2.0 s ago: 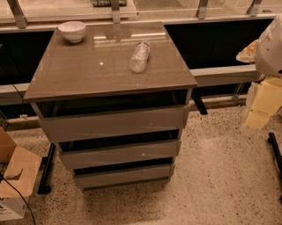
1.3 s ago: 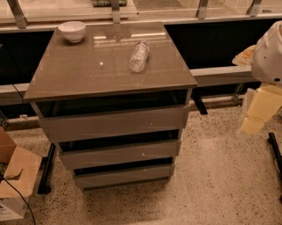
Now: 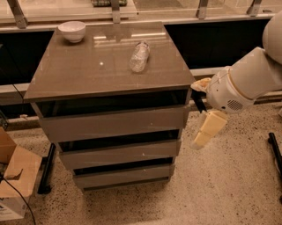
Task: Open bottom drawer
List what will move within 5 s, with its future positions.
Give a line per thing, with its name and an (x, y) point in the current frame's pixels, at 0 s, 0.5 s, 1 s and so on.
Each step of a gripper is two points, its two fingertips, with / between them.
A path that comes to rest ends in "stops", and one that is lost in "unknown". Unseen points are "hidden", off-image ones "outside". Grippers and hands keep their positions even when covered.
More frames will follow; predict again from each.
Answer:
robot gripper with yellow fingers: (191, 86)/(195, 147) (178, 98)/(180, 155) (166, 112)/(169, 167) (161, 130)/(165, 179) (158, 140)/(163, 187) (157, 142)/(160, 189) (153, 149)/(152, 192) (152, 155)/(148, 195) (152, 159)/(146, 197) (151, 162)/(144, 198) (151, 165)/(143, 198)

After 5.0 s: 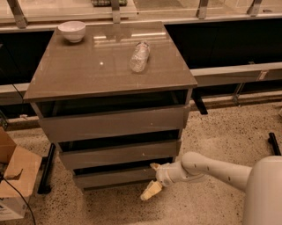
grey bottom drawer: (123, 175) (123, 175) (123, 175) (123, 175) (123, 175) (124, 179) (124, 182) (124, 180) (124, 180) (124, 180) (124, 183)
robot gripper with yellow fingers: (151, 165)/(143, 198) (149, 167)/(140, 195) (150, 165)/(140, 190) (153, 162)/(142, 186) (153, 162)/(142, 183) (150, 167)/(144, 180) (148, 174)/(145, 184) (148, 171)/(144, 183) (152, 169)/(143, 187) (154, 169)/(144, 191) (155, 174)/(148, 194)

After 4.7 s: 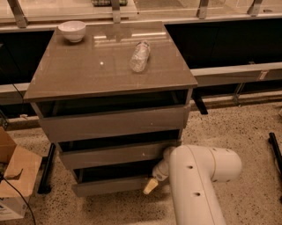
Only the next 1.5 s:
grey bottom drawer: (124, 180) (124, 185) (125, 192) (125, 194)
robot gripper with yellow fingers: (154, 171)/(145, 192) (156, 176)/(150, 195) (156, 185)/(152, 207) (156, 188)/(149, 213)

